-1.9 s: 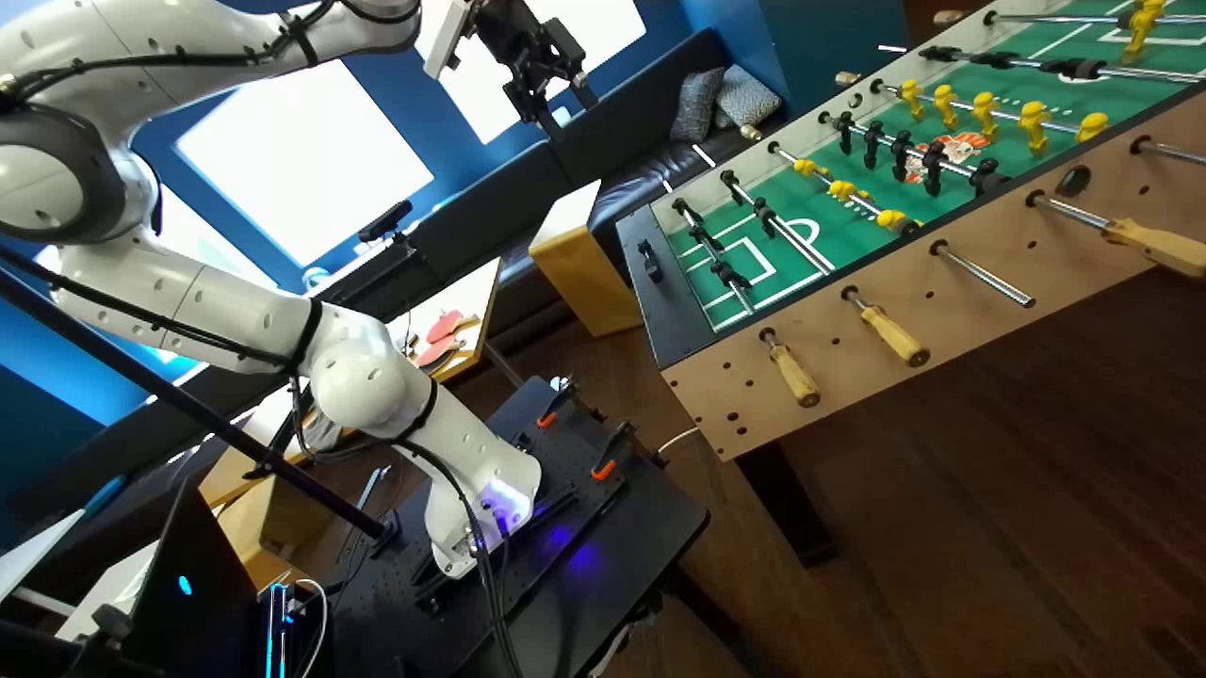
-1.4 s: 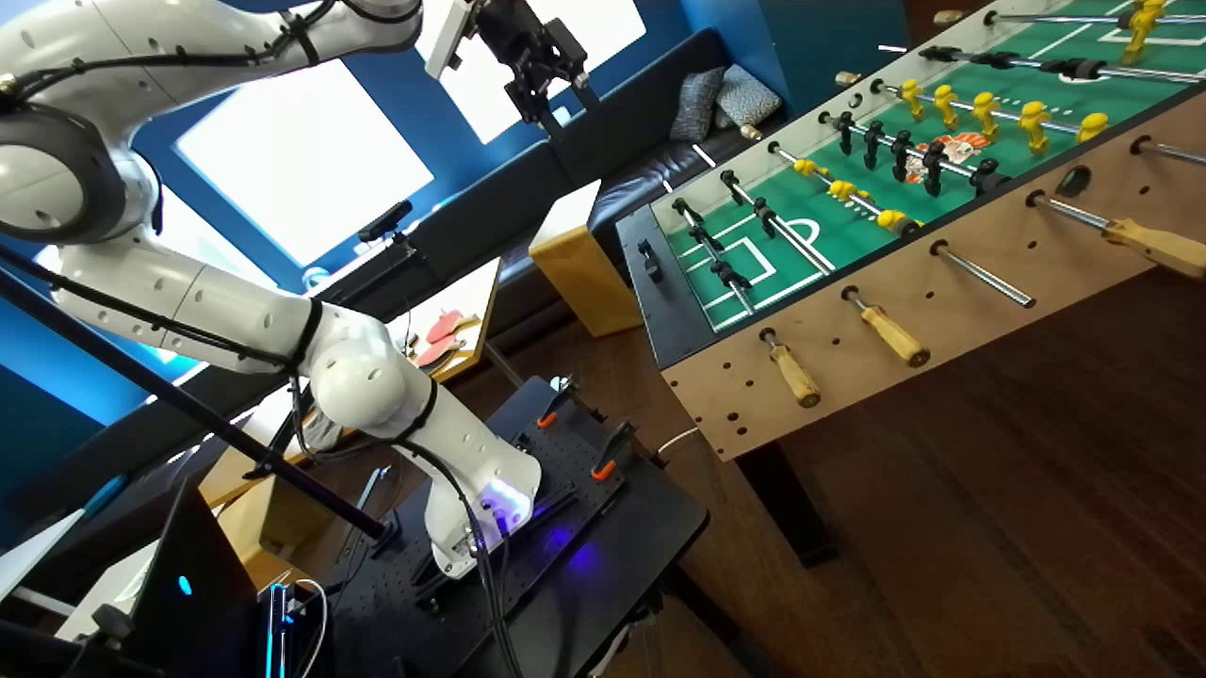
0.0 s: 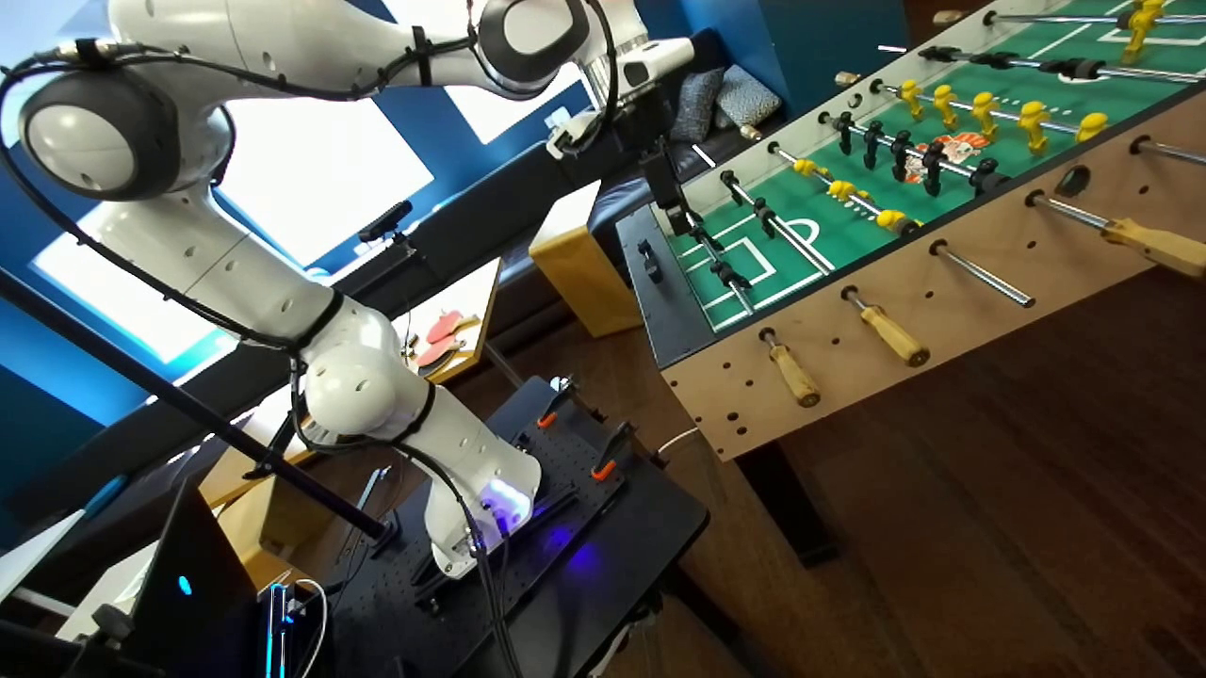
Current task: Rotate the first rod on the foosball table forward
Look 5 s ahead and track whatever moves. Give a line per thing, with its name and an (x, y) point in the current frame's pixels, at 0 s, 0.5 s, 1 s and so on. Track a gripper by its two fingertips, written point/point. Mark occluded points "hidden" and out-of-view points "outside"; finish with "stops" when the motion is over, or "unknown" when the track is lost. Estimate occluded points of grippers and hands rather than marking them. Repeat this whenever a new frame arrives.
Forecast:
gripper: (687, 229)/(684, 212) (689, 254)/(697, 224) (713, 324)/(737, 277) (720, 348)/(749, 301) (731, 349)/(761, 299) (725, 363)/(758, 313) (729, 368)/(766, 323) (739, 384)/(779, 342) (742, 379)/(781, 337) (755, 389)/(797, 350) (770, 404)/(808, 373)

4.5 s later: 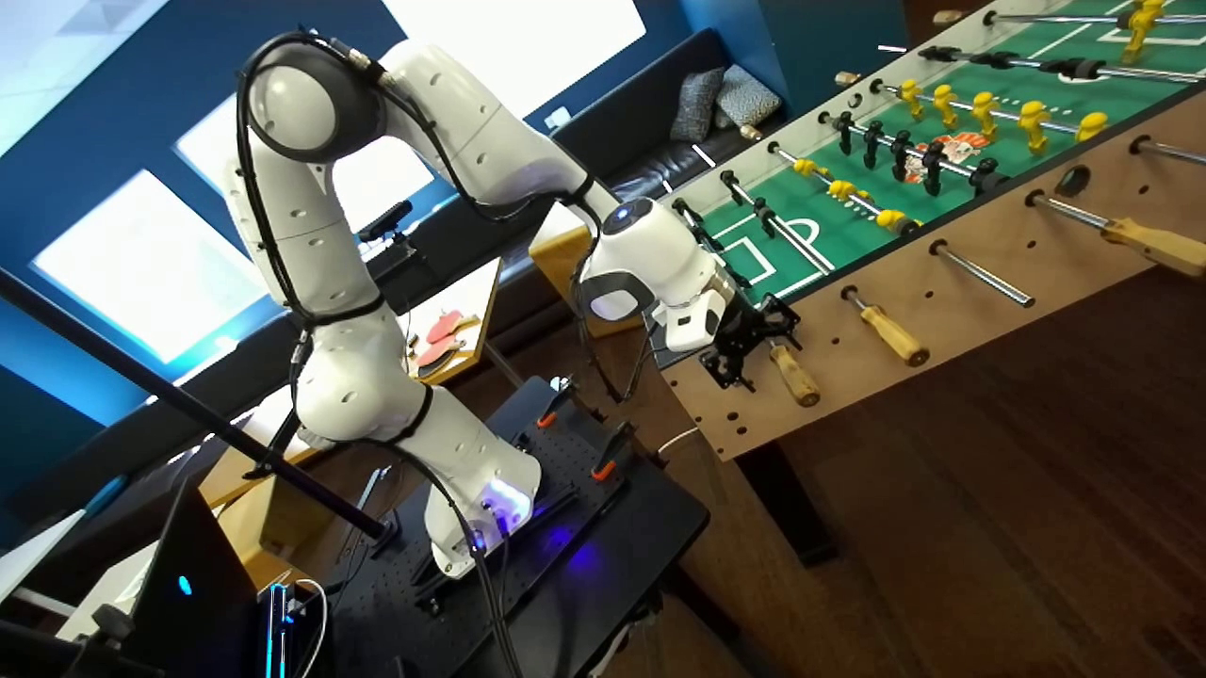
gripper: (755, 388)/(796, 349) (768, 404)/(808, 372) (792, 392)/(812, 377) (792, 393)/(812, 378) (789, 392)/(811, 380) (786, 390)/(809, 382) (784, 386)/(806, 382) (783, 385)/(804, 384) (783, 384)/(803, 385) (782, 384)/(802, 385) (769, 382)/(801, 385)

